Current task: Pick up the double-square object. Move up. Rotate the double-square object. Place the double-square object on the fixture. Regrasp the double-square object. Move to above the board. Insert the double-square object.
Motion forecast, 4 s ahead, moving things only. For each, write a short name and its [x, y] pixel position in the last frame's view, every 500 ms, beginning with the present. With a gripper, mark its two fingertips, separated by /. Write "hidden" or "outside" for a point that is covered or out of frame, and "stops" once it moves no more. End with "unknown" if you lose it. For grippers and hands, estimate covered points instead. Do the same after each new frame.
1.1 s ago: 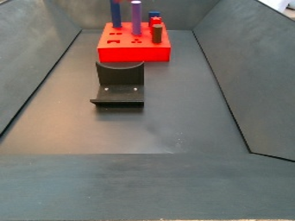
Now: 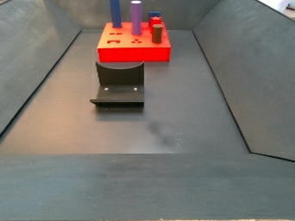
red double-square peg: hidden hidden hidden hidden hidden [122, 0] [117, 8] [114, 15] [113, 20]
gripper: outside outside outside outside outside outside outside [108, 14]/[120, 15] [105, 22]/[117, 22]

